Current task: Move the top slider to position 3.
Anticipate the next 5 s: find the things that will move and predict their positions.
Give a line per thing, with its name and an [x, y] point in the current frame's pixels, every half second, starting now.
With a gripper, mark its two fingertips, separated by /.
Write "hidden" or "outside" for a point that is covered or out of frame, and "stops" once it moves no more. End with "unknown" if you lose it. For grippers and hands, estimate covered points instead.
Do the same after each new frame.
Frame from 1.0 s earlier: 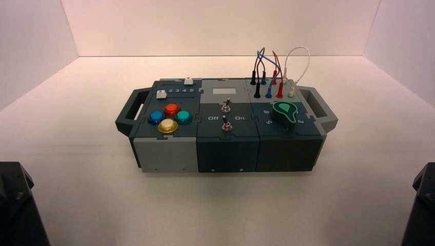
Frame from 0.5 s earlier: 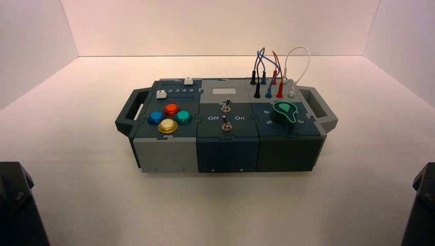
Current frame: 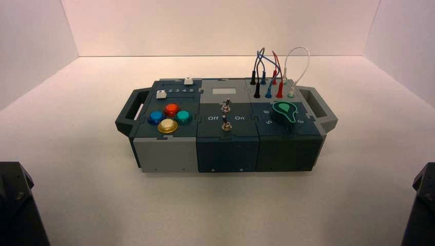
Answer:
robot's left gripper: outside outside outside [113, 3]/[113, 3] [112, 2]/[112, 2] stops
robot's right gripper: outside outside [285, 9]/[285, 9] [244, 42]/[244, 42] [213, 54]/[213, 54] [205, 64]/[205, 64] [201, 71]/[201, 71] [197, 76]/[197, 76] [194, 74]/[194, 74] stops

